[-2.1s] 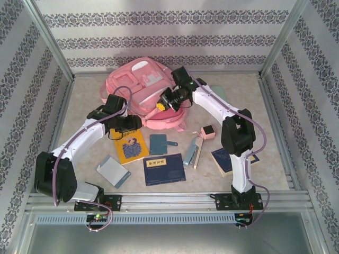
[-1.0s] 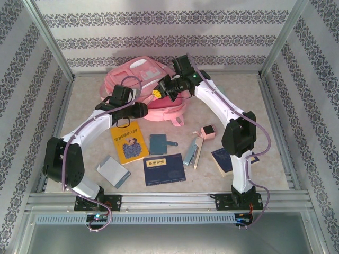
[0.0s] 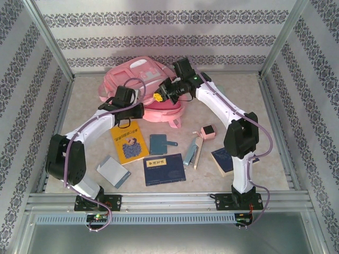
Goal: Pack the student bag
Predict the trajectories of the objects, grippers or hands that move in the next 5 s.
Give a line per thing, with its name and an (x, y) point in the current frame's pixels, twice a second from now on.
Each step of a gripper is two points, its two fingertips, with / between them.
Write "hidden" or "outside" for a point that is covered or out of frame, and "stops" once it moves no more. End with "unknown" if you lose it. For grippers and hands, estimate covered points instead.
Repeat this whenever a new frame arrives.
pink backpack: (143, 89) (149, 90) (153, 95) (153, 101) (153, 101) (153, 100) (154, 100) (151, 102) (148, 104) (146, 104) (144, 103)
robot's left gripper: (141, 111)/(141, 111) (133, 113)/(133, 113) (120, 101)/(129, 98) (160, 99)/(168, 97) (169, 107)/(174, 105) (170, 101)/(170, 101) (164, 86)/(164, 86) (161, 91)/(170, 89) (158, 94)/(169, 95) (159, 94)/(173, 98) (167, 98)/(177, 102)
robot's right gripper: (156, 97)/(156, 97) (166, 93)/(166, 93) (173, 111)/(173, 111) (175, 119)/(175, 120) (175, 119)/(175, 119) (185, 109)/(192, 115) (189, 108)/(189, 108) (169, 93)/(169, 93) (168, 94)/(169, 94) (169, 96)/(169, 96) (167, 98)/(167, 98)

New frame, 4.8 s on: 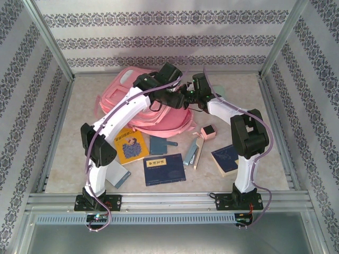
pink backpack: (144, 103) (143, 103) (141, 101) (136, 101) (137, 101) (137, 101) (137, 101) (137, 102) (138, 101) (141, 102) (141, 102)
pink pencil sharpener: (208, 132) (208, 132) (208, 132) (208, 132) (208, 132) (208, 132) (206, 131) (205, 128) (196, 109) (171, 102) hidden
robot's left gripper: (166, 98)/(178, 102) (169, 100)/(169, 100) (157, 90)/(157, 90) (144, 83)/(144, 83) (150, 88)/(150, 88) (149, 87)/(149, 87) (149, 88)/(149, 88) (150, 88)/(150, 88) (150, 85)/(150, 85) (154, 84)/(154, 84) (158, 82)/(158, 82)
robot's right gripper: (168, 97)/(168, 97) (168, 98)/(168, 98) (181, 94)/(188, 100) (198, 125)/(217, 127) (208, 124)/(220, 139) (207, 119)/(215, 136) (204, 123)/(212, 138) (205, 124)/(210, 133) (204, 96)/(210, 104) (169, 95)/(175, 101) (144, 91)/(150, 99)

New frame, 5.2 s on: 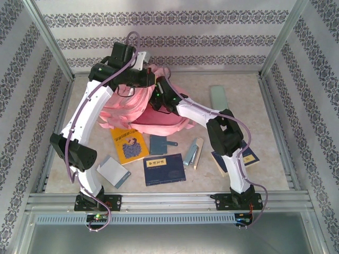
light blue stapler: (194, 152) (194, 152) (194, 152) (194, 152) (194, 152) (193, 143) (191, 126) (173, 111) (155, 105) hidden hidden
robot's left gripper: (154, 80)/(154, 80) (151, 78)/(151, 78) (149, 83)/(149, 83) (147, 87)/(147, 87) (146, 88)/(146, 88) (145, 89)/(146, 89) (146, 89)/(147, 89) (148, 87)/(148, 87) (149, 87)/(149, 87) (150, 83)/(151, 83) (150, 80)/(150, 80)
robot's right gripper: (140, 91)/(148, 101) (150, 86)/(164, 95) (183, 109)/(201, 113) (199, 155)/(208, 158) (197, 154)/(203, 157) (199, 156)/(202, 157) (204, 144)/(206, 144) (170, 116)/(171, 116) (153, 101)/(154, 103) (144, 84)/(153, 96) (162, 90)/(174, 97)

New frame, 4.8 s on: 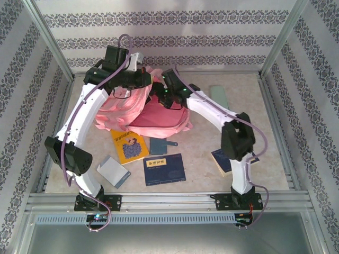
pale green case: (219, 99) (219, 99) (219, 99) (219, 99) (219, 99) (219, 99) (219, 99) (223, 91) (194, 92) (169, 101) (154, 104)
robot's right gripper: (148, 92)/(159, 101) (186, 92)/(201, 98) (216, 94)/(233, 99) (214, 97)/(229, 103) (211, 103)/(227, 109) (211, 105)/(227, 108) (211, 107)/(225, 110) (215, 99)/(226, 102) (191, 97)/(203, 101) (161, 112)/(171, 117) (138, 103)/(153, 113)

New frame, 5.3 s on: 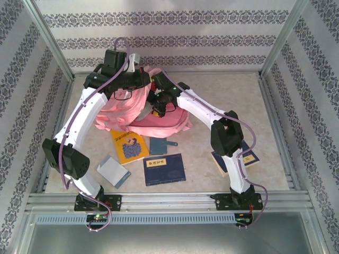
teal wallet: (159, 144) (159, 144) (159, 144) (159, 144) (159, 144) (159, 144) (160, 143) (163, 142) (163, 134) (161, 123) (159, 111)
yellow picture book: (130, 142) (132, 145) (137, 149) stops
thin navy notebook: (164, 169) (166, 171) (172, 174) stops
robot's left gripper: (150, 80)/(150, 80) (151, 79)/(151, 79) (148, 68)/(149, 68) (138, 73)/(147, 71) (142, 135)/(146, 134) (147, 145)/(147, 145) (150, 147)/(150, 147) (149, 147)/(149, 147) (143, 138)/(153, 134) (151, 123)/(157, 114) (156, 110)/(156, 107)
robot's right gripper: (138, 103)/(152, 113) (151, 100)/(166, 107) (170, 112)/(185, 114) (169, 136)/(182, 135) (165, 141)/(179, 140) (161, 139)/(175, 138) (157, 140)/(168, 141) (164, 140)/(166, 140) (166, 130)/(167, 131) (165, 115)/(166, 115) (162, 110)/(163, 110)

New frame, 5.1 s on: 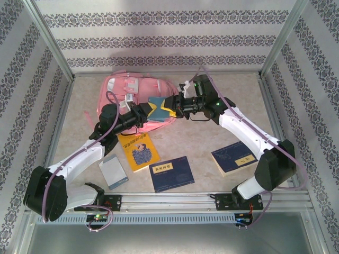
teal wallet: (158, 109) (157, 108) (158, 109) (181, 117) (197, 126) (199, 130) (199, 131) (193, 118) (184, 100) (171, 99) (158, 97)
robot's left gripper: (155, 108)/(155, 106) (153, 106)/(153, 106) (153, 109)/(154, 106) (154, 93)/(161, 88) (159, 93)/(164, 92) (155, 97)/(160, 96) (161, 99)/(161, 99) (159, 94)/(159, 94) (152, 84)/(152, 84) (144, 84)/(153, 82) (151, 93)/(161, 93)
robot's right gripper: (161, 107)/(164, 111) (162, 104)/(169, 113) (159, 107)/(160, 108) (187, 113)/(189, 114) (201, 124)/(202, 125) (201, 127)/(203, 128) (201, 129)/(202, 130) (197, 118)/(198, 119) (183, 94)/(184, 95) (160, 89)/(161, 90) (156, 92)/(157, 93)

